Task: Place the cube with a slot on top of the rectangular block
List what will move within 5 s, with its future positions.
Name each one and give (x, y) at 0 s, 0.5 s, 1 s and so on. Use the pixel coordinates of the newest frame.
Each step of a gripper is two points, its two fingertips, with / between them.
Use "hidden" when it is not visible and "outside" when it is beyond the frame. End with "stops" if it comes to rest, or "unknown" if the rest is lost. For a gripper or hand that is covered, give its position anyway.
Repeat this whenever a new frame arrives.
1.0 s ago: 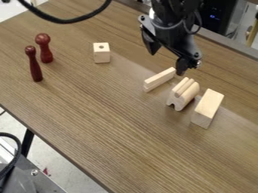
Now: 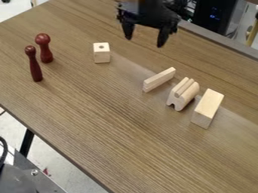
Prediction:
wooden cube with hole: (102, 53) (102, 53) (102, 53) (102, 52) (106, 51) (131, 52) (168, 54) (197, 72) (214, 83) (215, 89) (214, 91)
black robot gripper: (129, 39)/(159, 47) (112, 44)/(142, 48) (97, 49)/(125, 51) (93, 51)/(121, 53) (96, 59)/(116, 60) (119, 59)/(140, 63) (154, 58)/(177, 67) (182, 77)/(207, 86) (199, 87)/(224, 96) (200, 93)/(224, 103) (200, 95)/(224, 104)

